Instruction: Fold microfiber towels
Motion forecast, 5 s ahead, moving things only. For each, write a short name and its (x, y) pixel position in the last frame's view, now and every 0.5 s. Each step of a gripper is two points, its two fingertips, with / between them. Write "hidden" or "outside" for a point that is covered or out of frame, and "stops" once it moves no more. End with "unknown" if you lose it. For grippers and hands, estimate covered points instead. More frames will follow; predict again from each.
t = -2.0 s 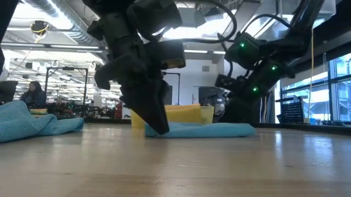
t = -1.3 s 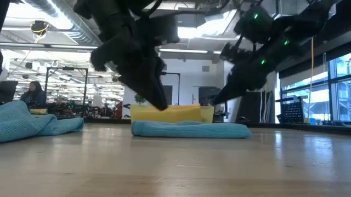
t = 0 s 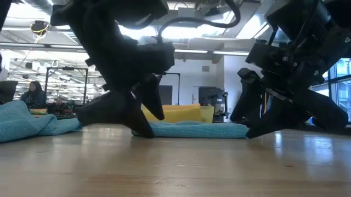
folded blue microfiber towel: (190, 130) (189, 129) (188, 129) (190, 125) (189, 125) (184, 117) (179, 110) (174, 91) (176, 80) (178, 88) (178, 90)
robot's left gripper: (157, 126)/(147, 144) (151, 129)/(145, 139) (149, 135)/(149, 135) (158, 119)/(158, 119) (159, 119)/(159, 119) (159, 104)/(159, 104) (152, 103)/(152, 103) (149, 59)/(149, 59) (158, 55)/(158, 55) (159, 73)/(159, 73) (159, 68)/(159, 68)
robot's right gripper: (248, 136)/(232, 120) (248, 136)/(232, 120) (242, 129)/(228, 112) (242, 127)/(229, 110) (236, 139)/(226, 118) (241, 139)/(232, 121) (230, 122)/(230, 121) (212, 70)/(212, 70) (203, 61)/(203, 61) (203, 76)/(203, 76) (202, 71)/(202, 71)

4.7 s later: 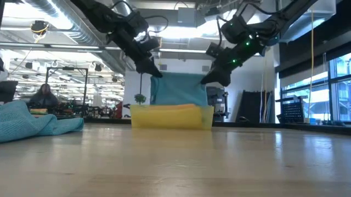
folded blue microfiber towel: (179, 91) (177, 89) (175, 91) (174, 95) (174, 99) (174, 102) stops
loose blue microfiber towel: (23, 122) (23, 122) (23, 122) (23, 122) (23, 122) (23, 122) (23, 122) (23, 122) (24, 122) (64, 115) (95, 107)
robot's left gripper: (159, 78)/(159, 78) (159, 66)/(159, 66) (154, 80)/(154, 80) (151, 85)/(151, 85) (151, 85)/(149, 86) (144, 32)/(141, 29) (107, 42)/(102, 38) (75, 107)/(72, 104) (76, 124)/(72, 121) (113, 92)/(113, 92) outside
robot's right gripper: (203, 83)/(203, 83) (201, 66)/(201, 66) (199, 87)/(199, 86) (201, 92)/(200, 92) (204, 93)/(202, 91) (206, 53)/(204, 56) (210, 39)/(204, 44) (217, 26)/(207, 31) (214, 24)/(204, 29) (212, 23)/(203, 30) (207, 33)/(201, 39)

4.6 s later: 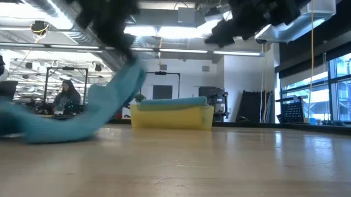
loose blue microfiber towel: (74, 113) (100, 105) (127, 97) (153, 89) (152, 92) stops
robot's left gripper: (131, 67)/(131, 67) outside (159, 1)/(159, 1) (154, 2)/(154, 2) (130, 35)/(130, 35) (142, 64)/(139, 64) (152, 1)/outside (174, 5)/(172, 9) (175, 17)/(171, 26) (168, 31)/(164, 40) (169, 29)/(166, 38)
robot's right gripper: (215, 33)/(206, 39) (203, 25)/(198, 31) (183, 38)/(182, 37) (164, 41)/(166, 39) (171, 25)/(171, 25) (175, 34)/(175, 34) (178, 39)/(178, 39) (173, 32)/(174, 32) (174, 36)/(174, 36) stops

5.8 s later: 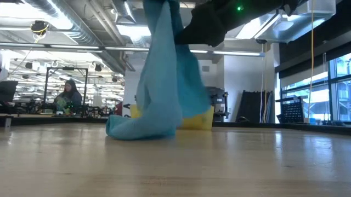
loose blue microfiber towel: (166, 79) (159, 77) (149, 79) (151, 80) (150, 80) (147, 82) (152, 76) (176, 73) (195, 72) (205, 69) (185, 63)
robot's left gripper: (172, 5)/(172, 5) outside outside outside outside outside outside outside (151, 19)/(151, 19) (159, 19)/(159, 19) (143, 5)/(143, 5)
robot's right gripper: (173, 41)/(176, 39) (192, 71)/(195, 65) (205, 66)/(204, 66) (187, 82)/(183, 84) (183, 110)/(179, 111) (186, 116)/(186, 116) (203, 71)/(203, 71) (226, 25)/(226, 25) (228, 14)/(228, 14) outside (235, 6)/(235, 6)

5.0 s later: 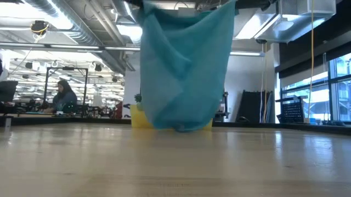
loose blue microfiber towel: (185, 63) (184, 57) (166, 59) (174, 90) (153, 118) (150, 128) (149, 134) (137, 138) (112, 147) stops
robot's left gripper: (143, 5)/(143, 5) outside outside (100, 33)/(100, 33) (104, 87)/(104, 87) (109, 79)/(108, 78) (110, 93)/(104, 90) (75, 147)/(62, 145) (40, 90)/(13, 78) (93, 117)/(85, 118) (99, 130)/(94, 132)
robot's right gripper: (235, 6)/(235, 6) outside outside (245, 21)/(245, 21) (227, 93)/(227, 93) (224, 99)/(225, 99) (214, 72)/(212, 76) (206, 119)/(205, 119) (200, 124)/(200, 124) (187, 111)/(188, 111) (187, 97)/(185, 100)

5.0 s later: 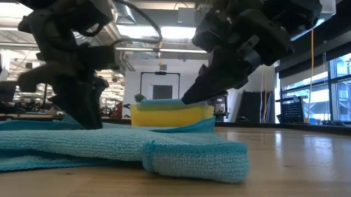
loose blue microfiber towel: (112, 147) (99, 139) (104, 131) (115, 130) (139, 140) (144, 140) (145, 140) (132, 141) (115, 144) stops
robot's left gripper: (99, 130)/(94, 132) (106, 123)/(104, 127) (116, 99)/(115, 103) (109, 94)/(108, 98) (103, 99)/(101, 103) (113, 94)/(107, 95) (70, 78)/(62, 76) (58, 157)/(58, 157) outside outside outside
robot's right gripper: (187, 97)/(185, 100) (193, 137)/(190, 139) (193, 140)/(190, 141) (220, 156)/(215, 158) (251, 166)/(249, 167) (225, 110)/(223, 111) (208, 134)/(208, 133) (201, 130)/(201, 130) (203, 133)/(203, 133) (205, 123)/(205, 123) (208, 69)/(204, 72)

